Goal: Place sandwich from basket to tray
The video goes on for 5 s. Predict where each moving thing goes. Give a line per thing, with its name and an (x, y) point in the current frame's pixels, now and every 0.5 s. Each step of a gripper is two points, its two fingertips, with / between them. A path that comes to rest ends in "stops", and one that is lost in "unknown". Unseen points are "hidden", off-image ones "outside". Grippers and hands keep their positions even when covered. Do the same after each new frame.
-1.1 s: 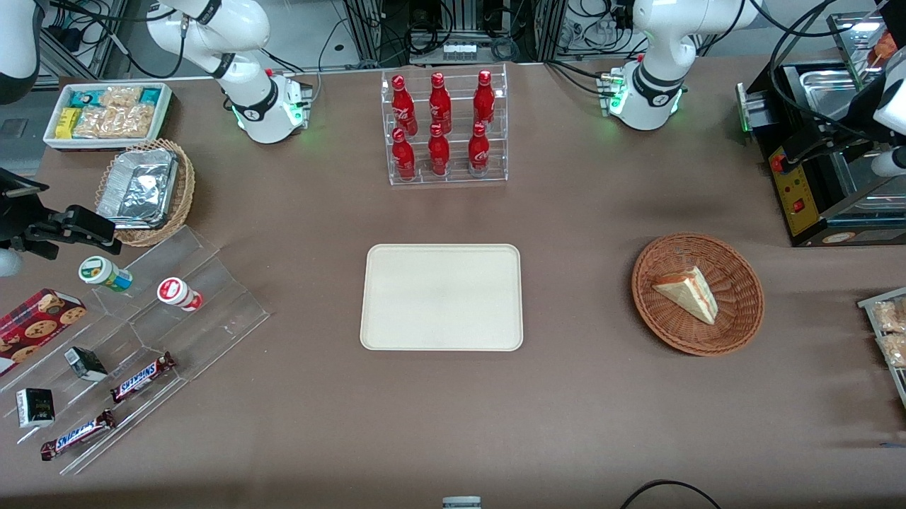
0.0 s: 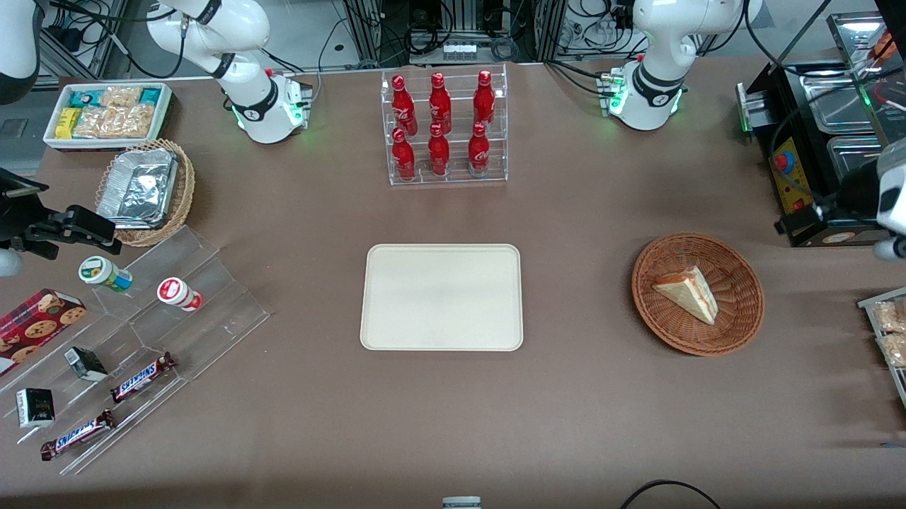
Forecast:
triangular sandwich: (688, 293) (688, 293) (688, 293) (688, 293) (688, 293) (688, 293) (693, 287) (701, 278) (672, 275) (609, 282) (545, 290)
gripper: (778, 230)/(822, 212) (749, 276)/(777, 246) (709, 307)/(726, 274) (693, 305)/(710, 273) (688, 302)/(702, 269) (679, 296)/(689, 274) (680, 287)/(683, 281) (696, 267)/(700, 262) (670, 260)/(675, 255) (598, 254)/(604, 250) (528, 271)/(535, 268)

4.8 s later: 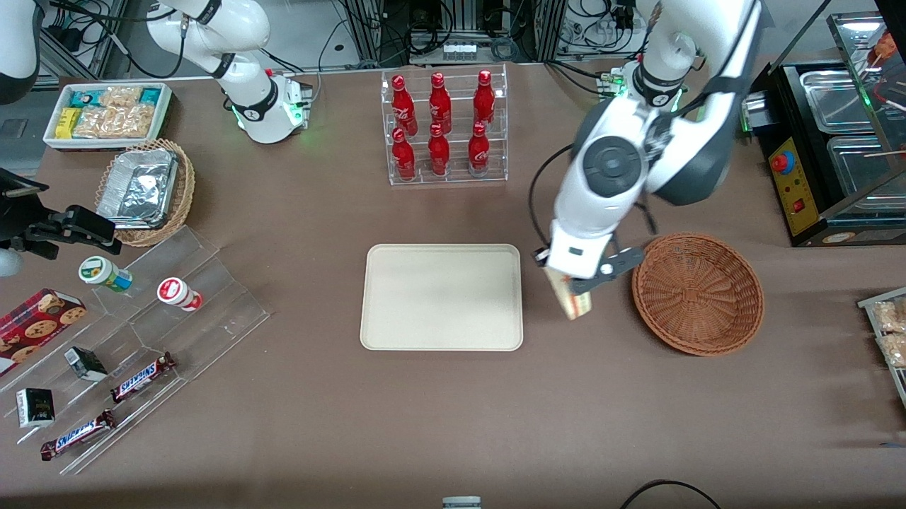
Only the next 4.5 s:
triangular sandwich: (569, 288) (515, 293) (485, 291) stops
gripper: (556, 262)/(563, 258) (503, 268)/(509, 266) (480, 269)/(486, 268) (479, 272)/(485, 271) (480, 278)/(485, 277) (469, 277)/(499, 272) (489, 257)/(532, 246) (538, 212)/(587, 196) (626, 199)/(676, 180) (718, 192)/(770, 175)

